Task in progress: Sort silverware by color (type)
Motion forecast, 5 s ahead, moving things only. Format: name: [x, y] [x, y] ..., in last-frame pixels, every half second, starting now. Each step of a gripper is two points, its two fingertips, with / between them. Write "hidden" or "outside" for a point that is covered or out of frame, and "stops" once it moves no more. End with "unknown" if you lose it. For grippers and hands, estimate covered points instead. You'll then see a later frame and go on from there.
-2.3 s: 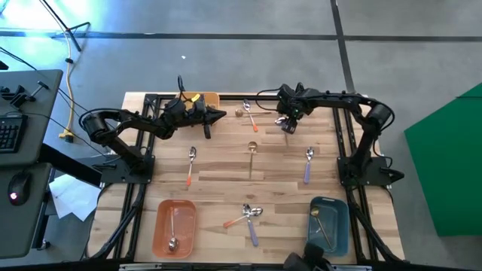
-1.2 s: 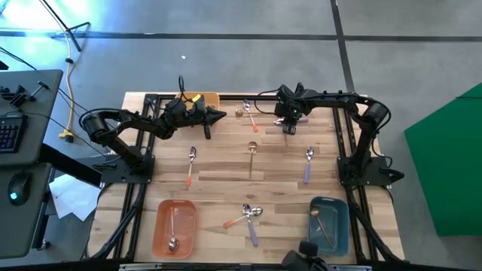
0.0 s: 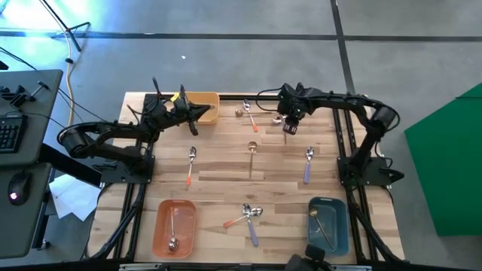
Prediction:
purple-handled spoon: [288, 120] [288, 118] [288, 116] [282, 113] [267, 111] [250, 105] [235, 112] [230, 120] [228, 121] [222, 110] [206, 106]
robot's left gripper: [210, 106]/[210, 106] [210, 106]/[210, 106] [210, 106]/[210, 106] [210, 106]/[210, 106] [211, 109]/[211, 109] [211, 107]/[211, 107] [219, 110]/[219, 115] [225, 115]/[223, 123] [232, 118]/[231, 122] [225, 107]/[225, 107] [196, 93]/[196, 93]
robot's right gripper: [290, 122]/[291, 117] [292, 120]/[294, 114] [292, 120]/[293, 116] [294, 116]/[294, 116] [278, 113]/[278, 113] [249, 105]/[249, 105] [238, 116]/[238, 116] [233, 124]/[233, 124] [233, 125]/[233, 125] [235, 125]/[236, 120] [239, 130]/[241, 125]

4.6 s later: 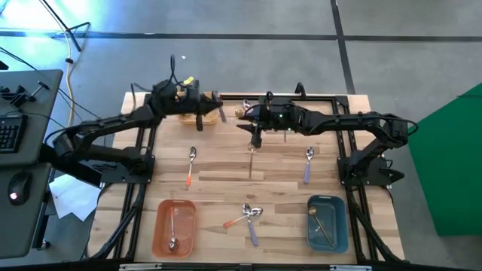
purple-handled spoon: [220, 107] [203, 106] [200, 109] [201, 111] hidden hidden hidden [202, 112] stops
gold spoon: [252, 113] [252, 113] [252, 113] [252, 113] [252, 113] [252, 113] [252, 113] [252, 112] [254, 109] [273, 135] [303, 191]
robot's left gripper: [223, 103]/[223, 103] [195, 95]/[195, 95] [197, 104]/[198, 105] [200, 98]/[203, 102] [213, 96]/[215, 99] [218, 115]/[219, 118] [218, 117]/[219, 120] [216, 114]/[217, 117] [216, 111]/[217, 114] stops
robot's right gripper: [237, 126]/[239, 120] [239, 134]/[240, 129] [239, 140]/[240, 135] [257, 140]/[258, 137] [273, 131]/[273, 131] [268, 124]/[272, 121] [259, 115]/[262, 108] [259, 115]/[260, 112] [260, 108]/[261, 108] [270, 149]/[270, 149] [313, 215]/[314, 215]

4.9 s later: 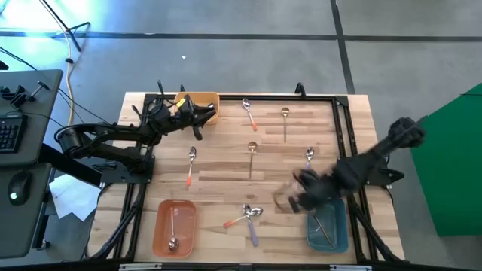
gold spoon: [303, 191] hidden hidden hidden hidden hidden hidden [318, 224] stops
robot's left gripper: [215, 109]/[216, 112] [215, 111]/[216, 114] [216, 112]/[217, 115] [216, 115]/[217, 118] [217, 122]/[218, 125] [218, 126]/[219, 129] [220, 129]/[220, 132] [224, 128]/[224, 132] [223, 148]/[223, 149] [227, 171]/[227, 171] [233, 207]/[233, 210]
robot's right gripper: [303, 205]/[304, 205] [330, 217]/[330, 217] [328, 228]/[328, 228] [325, 227]/[325, 226] [322, 226]/[326, 224] [323, 214]/[323, 213] [301, 180]/[301, 180] [262, 163]/[262, 163] [269, 141]/[269, 141] [264, 137]/[264, 137] [263, 145]/[263, 145]

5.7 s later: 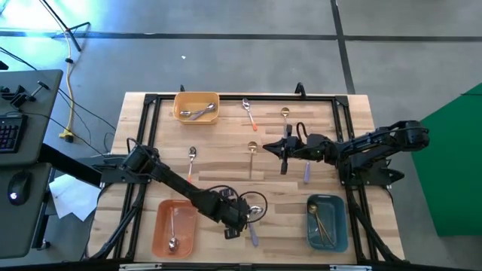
orange-handled spoon: [244, 216] [245, 216] [246, 215] hidden hidden hidden hidden [181, 226] stops
robot's left gripper: [237, 211]/[238, 219] [236, 213]/[236, 214] [232, 206]/[232, 206] [190, 223]/[190, 223] [168, 233]/[168, 233] [181, 229]/[181, 229] [178, 229]/[180, 231] [184, 217]/[187, 223] [230, 194]/[230, 194] [243, 167]/[243, 167] [236, 162]/[236, 162]
robot's right gripper: [263, 147]/[263, 147] [263, 146]/[263, 146] [263, 147]/[263, 147] [263, 147]/[263, 147] [263, 147]/[263, 147] [263, 147]/[263, 147] [263, 147]/[263, 147] [264, 145]/[264, 145] [274, 137]/[274, 137] [281, 131]/[281, 131] [309, 147]/[313, 144]

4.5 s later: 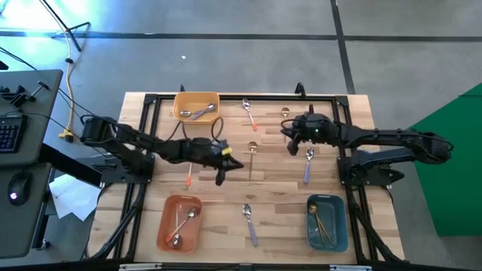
purple-handled spoon: [308, 165] [308, 165] [308, 165] [308, 165] [308, 165] [308, 165] [308, 165] [308, 165] [308, 165] [307, 164] [300, 159]
robot's left gripper: [243, 167]/[243, 167] [236, 162]/[236, 162] [235, 160]/[235, 160] [234, 161]/[234, 161] [234, 165]/[234, 165] [235, 164]/[235, 164] [235, 165]/[235, 165] [235, 165]/[235, 165] [235, 165]/[235, 165] [235, 167]/[235, 167] [237, 164]/[236, 164]
robot's right gripper: [281, 131]/[281, 131] [309, 147]/[313, 144] [308, 143]/[313, 140] [307, 147]/[313, 145] [309, 159]/[315, 156] [309, 168]/[316, 166] [306, 164]/[315, 160] [306, 165]/[317, 162] [306, 165]/[317, 162] [304, 165]/[312, 164] [298, 157]/[299, 156]

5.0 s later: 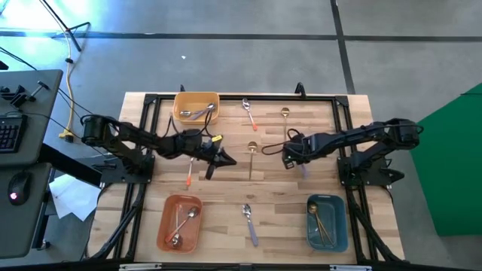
purple-handled spoon: [300, 159] [261, 141] [257, 137] [253, 140] [253, 152] [271, 173] [278, 181] hidden [279, 182] [278, 181] hidden
robot's left gripper: [237, 164]/[236, 164] [241, 151]/[241, 157] [246, 144]/[246, 152] [254, 142]/[255, 150] [255, 139]/[257, 146] [251, 152]/[251, 152] [248, 164]/[248, 164] [240, 165]/[240, 165] [240, 165]/[240, 165] [241, 165]/[241, 165] [238, 162]/[238, 162]
robot's right gripper: [298, 157]/[299, 156] [260, 138]/[261, 137] [256, 135]/[256, 134] [254, 135]/[254, 135] [252, 136]/[253, 136] [257, 147]/[258, 147] [276, 180]/[278, 172] [273, 187]/[271, 178] [277, 184]/[274, 176] [271, 182]/[271, 180] [259, 176]/[259, 176]

